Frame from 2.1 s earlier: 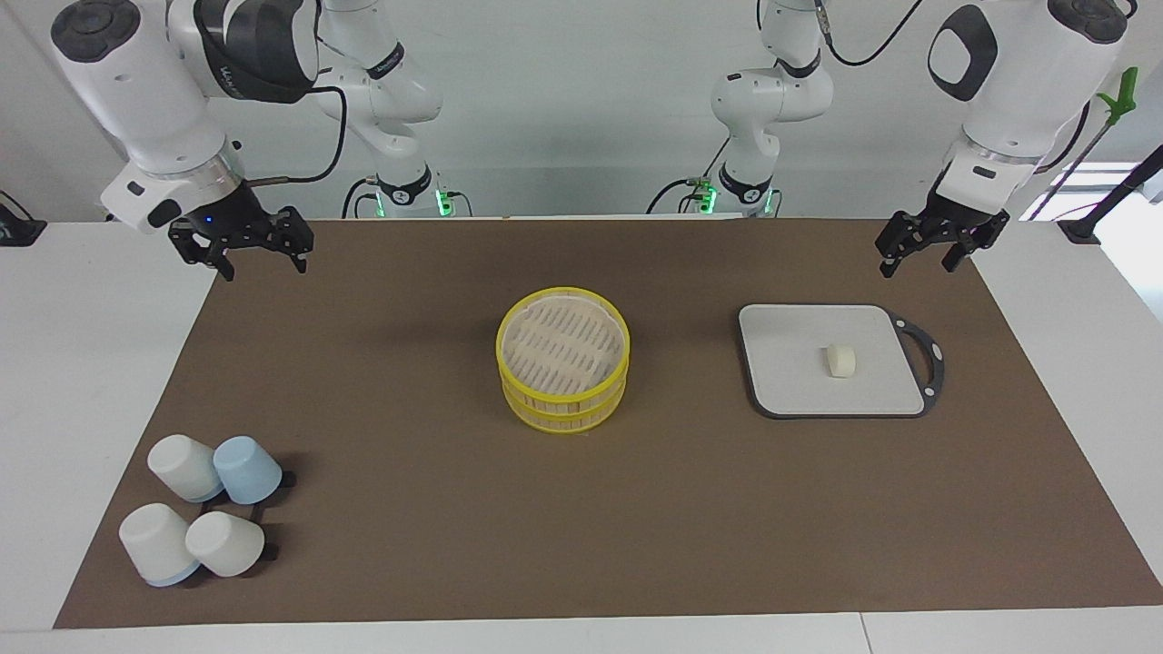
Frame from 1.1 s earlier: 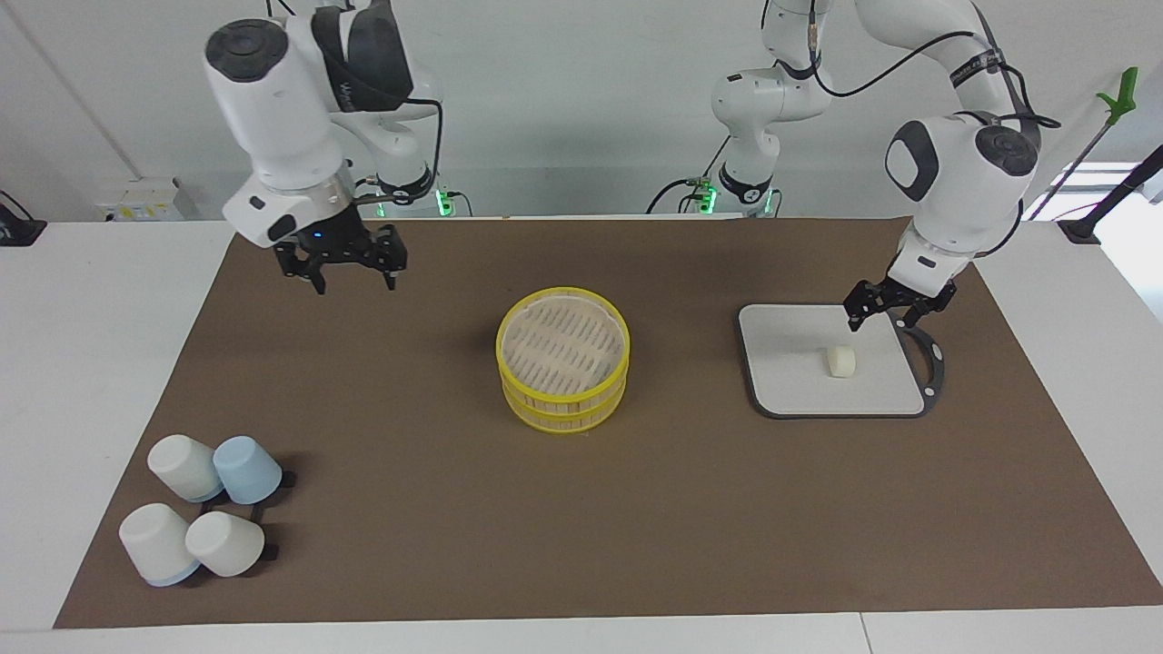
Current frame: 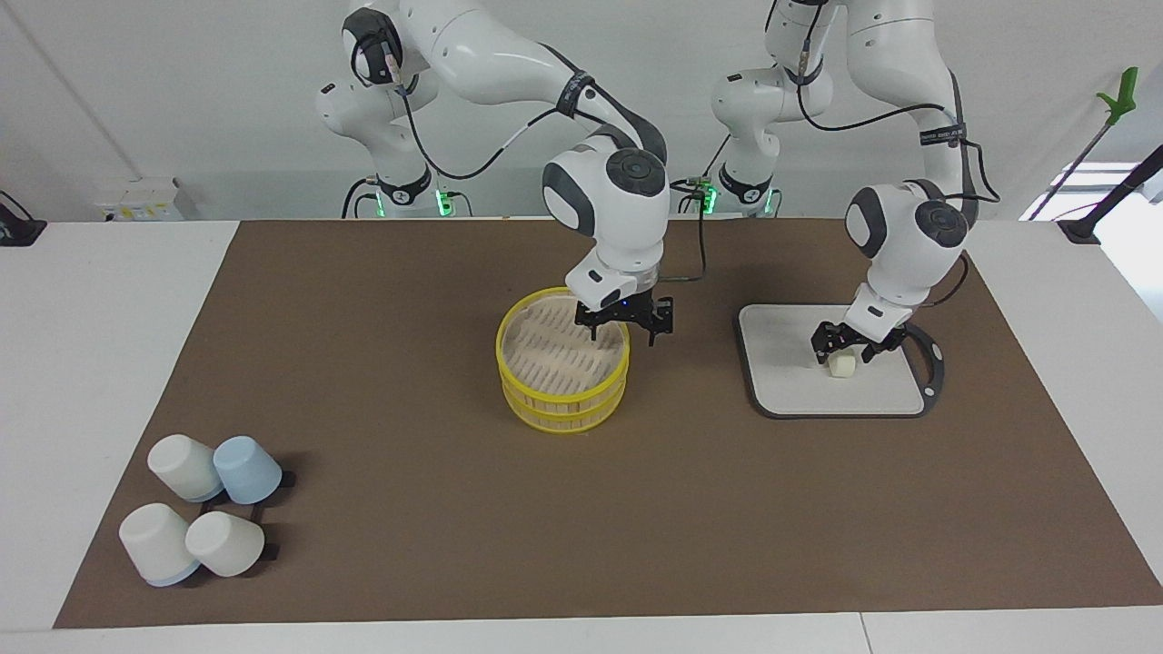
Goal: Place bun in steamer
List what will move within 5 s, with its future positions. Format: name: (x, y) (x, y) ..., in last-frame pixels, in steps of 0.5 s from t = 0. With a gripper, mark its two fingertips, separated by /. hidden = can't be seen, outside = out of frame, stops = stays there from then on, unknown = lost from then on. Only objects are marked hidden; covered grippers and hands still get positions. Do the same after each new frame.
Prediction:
yellow-rimmed bamboo steamer lid: (563, 347) (563, 347) (543, 346) (399, 357) (210, 384) (180, 377) (186, 371) (194, 371) (201, 374) (337, 359) (486, 343)
small white bun: (840, 360) (842, 361) (850, 356) (807, 335) (668, 319) (594, 344) (567, 357) (561, 358) stops
robot's left gripper: (822, 362)/(863, 361) (832, 365)/(850, 365) (844, 356)/(861, 356) (796, 337)/(814, 336) (655, 319)/(673, 316) (567, 353)/(586, 350) (550, 361)/(570, 357) (545, 362)/(566, 357) (553, 367)/(598, 355) (704, 342)/(749, 317) (874, 284)/(912, 259)
robot's right gripper: (596, 338)/(648, 343) (607, 348)/(642, 352) (619, 347)/(624, 347) (479, 346)/(485, 346) (295, 361)/(302, 360) (257, 355)/(263, 354) (268, 347)/(274, 346) (271, 345)/(277, 344) (280, 350)/(286, 349) (408, 354)/(414, 354) (570, 339)/(575, 340)

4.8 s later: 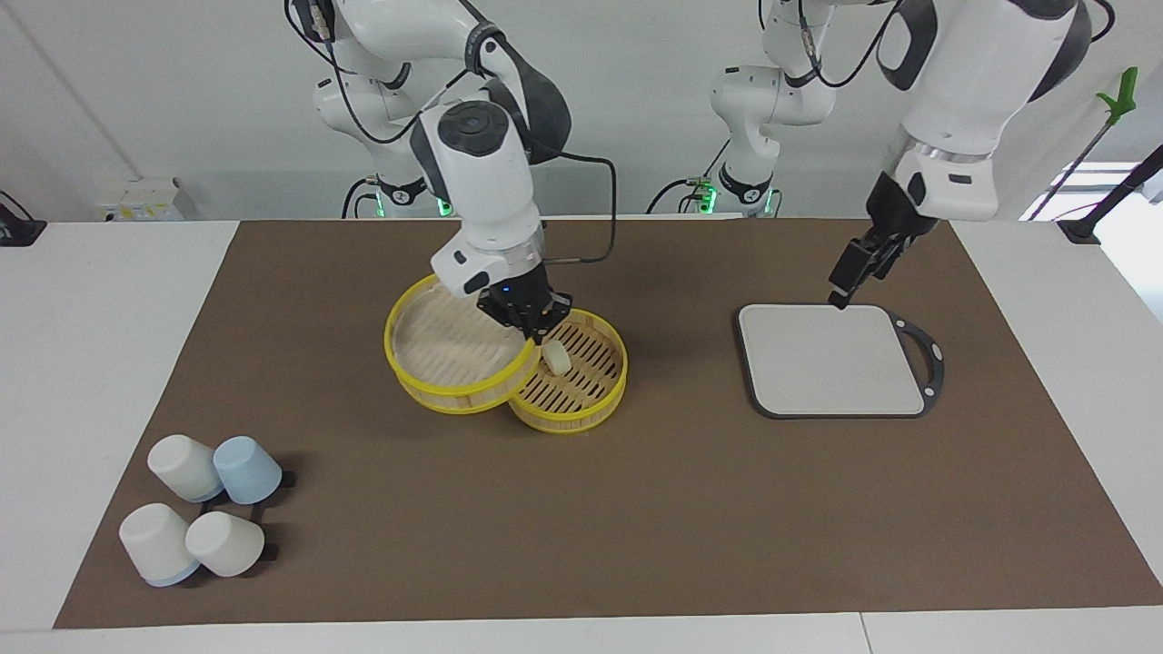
yellow-rimmed bamboo steamer lid: (462, 343) (539, 343) (564, 343) stops
robot's left gripper: (839, 304)/(876, 277) (909, 259)/(961, 244) (897, 231)/(958, 226) (869, 216)/(929, 214) (857, 221)/(918, 221) (856, 232)/(918, 232) (851, 236)/(912, 237) (858, 231)/(920, 231) stops
robot's right gripper: (532, 341)/(537, 342) (608, 347)/(613, 347) (626, 348)/(631, 349) (625, 355)/(630, 356) (622, 357)/(627, 358) (624, 358)/(629, 358) (605, 357)/(637, 361) (432, 332)/(494, 328) (284, 304)/(348, 298) (259, 283)/(323, 278) (250, 285)/(313, 282)

